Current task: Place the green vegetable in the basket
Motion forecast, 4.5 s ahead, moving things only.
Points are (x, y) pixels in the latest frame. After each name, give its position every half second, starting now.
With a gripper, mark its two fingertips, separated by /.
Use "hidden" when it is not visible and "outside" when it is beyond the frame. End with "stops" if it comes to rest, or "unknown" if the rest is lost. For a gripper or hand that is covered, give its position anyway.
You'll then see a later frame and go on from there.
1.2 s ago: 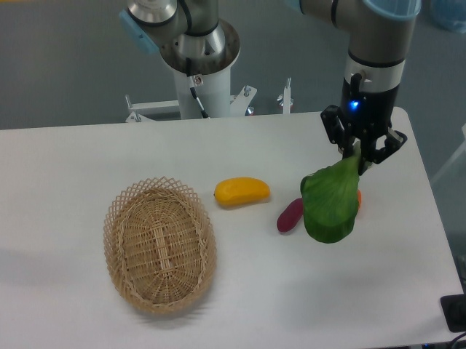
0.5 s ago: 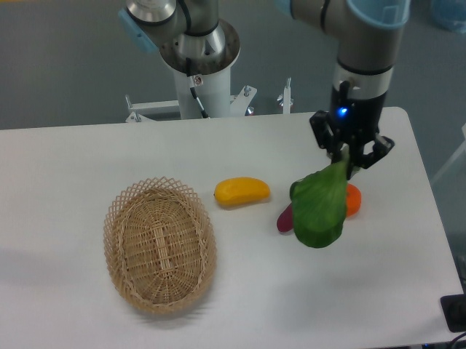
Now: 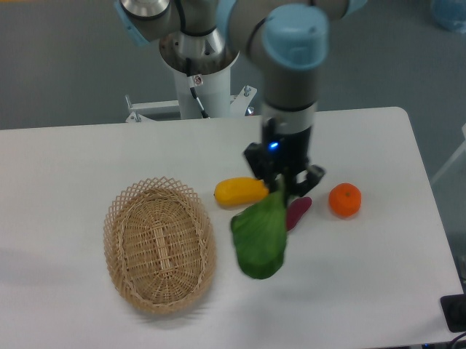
green bok choy: (261, 232) (194, 256) (154, 265) (148, 263) (150, 259) stops
gripper: (288, 203)/(273, 197) (213, 232)/(200, 227) (175, 243)/(164, 237) (172, 239)/(161, 232) (176, 240)/(157, 228) (181, 243)/(150, 225) (216, 251)/(179, 236) (284, 222)/(245, 203) (349, 188)/(311, 164) (379, 171)/(342, 144)

